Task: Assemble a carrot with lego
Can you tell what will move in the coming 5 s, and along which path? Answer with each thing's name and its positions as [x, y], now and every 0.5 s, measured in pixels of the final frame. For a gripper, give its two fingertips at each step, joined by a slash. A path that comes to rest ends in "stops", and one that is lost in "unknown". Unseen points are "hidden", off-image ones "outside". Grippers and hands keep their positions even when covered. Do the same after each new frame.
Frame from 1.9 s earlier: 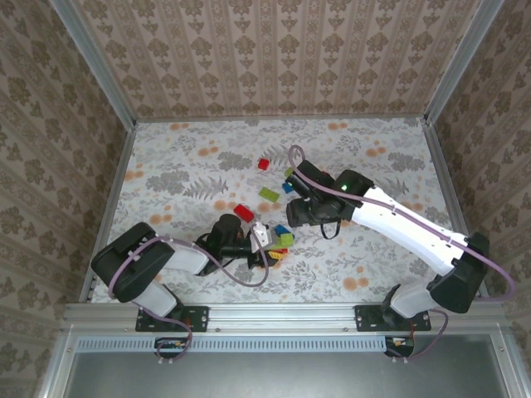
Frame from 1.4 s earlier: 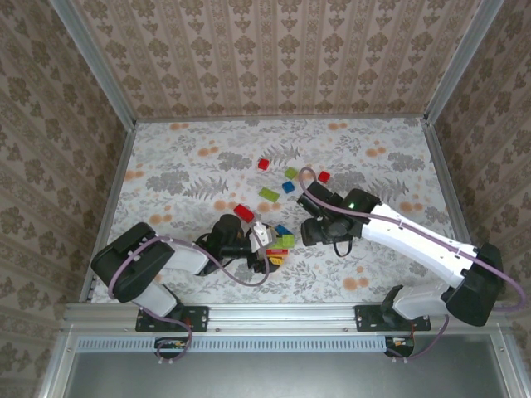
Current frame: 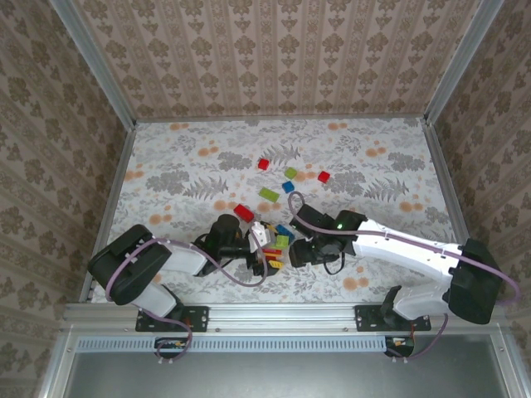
red, orange and green lego assembly: [273, 248] [272, 248] [273, 246] [273, 244] [273, 242] [273, 240] [273, 239] [272, 238] stops
robot's left gripper: [276, 236]/[282, 264] [275, 236]/[281, 264] [274, 239]/[279, 267] [272, 235]/[279, 263] [269, 229]/[277, 256] [271, 232]/[278, 260] [271, 232]/[278, 260] [271, 232]/[278, 260] [271, 233]/[278, 260] [271, 233]/[278, 260] [267, 231]/[276, 258]
robot's right gripper: [296, 261]/[314, 257] [289, 260]/[307, 256] [297, 250]/[315, 248] [296, 244]/[314, 242] [299, 239]/[317, 237] [296, 233]/[313, 230] [289, 226]/[306, 223] [283, 221]/[300, 218] [276, 223]/[293, 219] [281, 218]/[297, 214] [277, 217]/[293, 214]

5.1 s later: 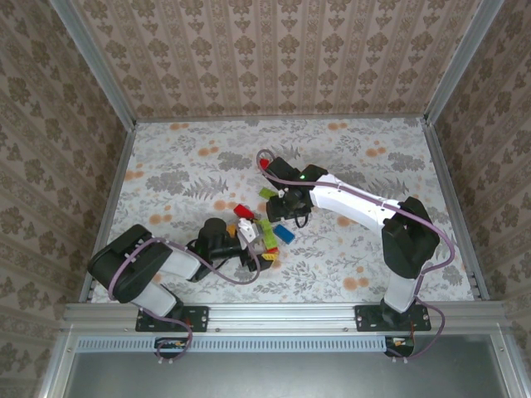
robot's left gripper: [265, 229]/[275, 255] [263, 227]/[274, 253] [263, 223]/[274, 248] [266, 224]/[274, 248] [269, 228]/[274, 253] [268, 233]/[272, 253] [269, 233]/[272, 254] [271, 232]/[274, 249] stops
robot's right gripper: [275, 217]/[291, 214] [267, 219]/[283, 215] [267, 223]/[283, 217] [281, 209]/[299, 203] [287, 208]/[305, 202] [288, 210]/[306, 205] [292, 209]/[310, 204] [284, 197]/[303, 190] [284, 188]/[302, 181] stops

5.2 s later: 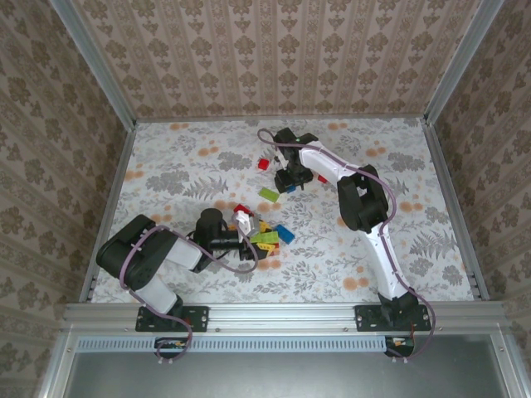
robot's right gripper: [284, 191]/[299, 184] [288, 189]/[298, 185] [286, 192]/[299, 187] [286, 193]/[300, 189] [287, 191]/[300, 188] [286, 187]/[298, 185] [286, 189]/[298, 186] [288, 188]/[296, 186] [290, 191]/[298, 189] [295, 197]/[303, 196] [289, 210]/[298, 207]

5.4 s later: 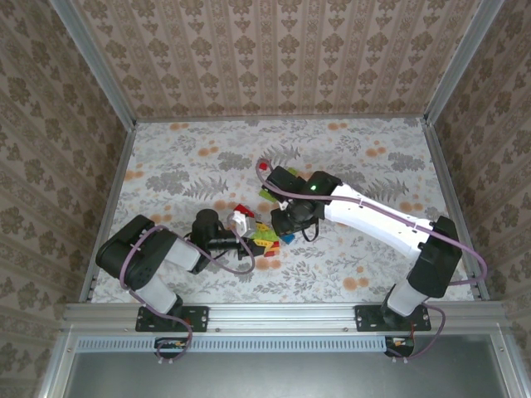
robot's left gripper: [270, 234]/[272, 244] [271, 234]/[272, 244] [271, 234]/[272, 244] [271, 234]/[273, 244] [271, 234]/[273, 244] [272, 234]/[273, 244] [272, 234]/[273, 244] [272, 235]/[274, 245] [273, 234]/[274, 245] [273, 235]/[275, 247] [271, 229]/[275, 255]
robot's right gripper: [281, 229]/[290, 226] [275, 231]/[284, 228] [276, 236]/[284, 234] [275, 236]/[284, 234] [276, 235]/[284, 234] [276, 234]/[285, 233] [276, 235]/[286, 234] [272, 235]/[290, 234] stops

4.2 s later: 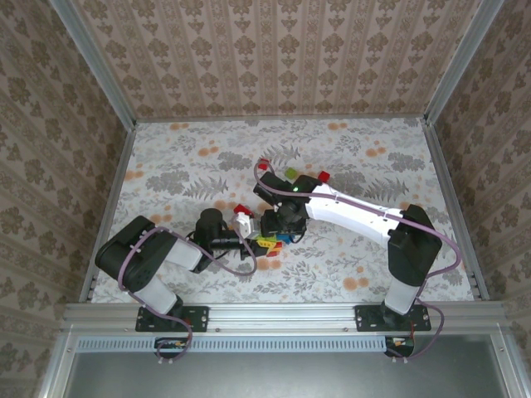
small blue square brick: [281, 236] [280, 237] [280, 237] [280, 237] [280, 237] [280, 237] [286, 239] [286, 239] [286, 239] [287, 240] [276, 225]
robot's left gripper: [273, 234]/[275, 245] [272, 233]/[275, 249] [270, 229]/[274, 257] [270, 229]/[275, 256] [272, 234]/[274, 255] [273, 233]/[275, 255] [273, 234]/[275, 255] [274, 232]/[276, 256] [276, 231]/[277, 254] [277, 237]/[277, 252] [277, 239]/[277, 249]
robot's right gripper: [269, 234]/[288, 233] [271, 236]/[289, 234] [272, 236]/[290, 235] [272, 237]/[290, 236] [272, 237]/[290, 235] [272, 237]/[293, 234] [279, 238]/[300, 235] [279, 238]/[300, 235] [276, 234]/[298, 230] [283, 229]/[306, 226] [290, 224]/[313, 220]

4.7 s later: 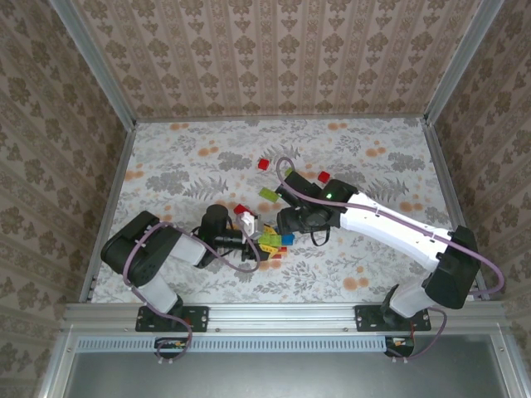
red, orange and green lego assembly: [272, 245] [257, 226] [241, 208] [226, 189] [216, 168] [214, 163] [217, 169] stops
small blue square brick: [287, 240] [268, 216] [249, 192] [231, 167] [222, 149] [220, 147] [223, 156] [224, 158] stops
robot's left gripper: [277, 238]/[277, 251] [276, 240]/[276, 249] [266, 209]/[270, 216] [221, 181]/[228, 183] [206, 155]/[212, 154] [212, 163]/[217, 161] [210, 163]/[218, 159] [205, 164]/[215, 160] [194, 173]/[209, 164] [165, 157]/[186, 147] [154, 184]/[178, 170]
robot's right gripper: [286, 227]/[308, 223] [294, 225]/[317, 222] [300, 223]/[322, 218] [306, 218]/[328, 213] [301, 221]/[322, 215] [299, 223]/[320, 217] [301, 225]/[321, 219] [301, 226]/[322, 221] [287, 233]/[306, 225] [245, 238]/[261, 226] [229, 238]/[245, 226]

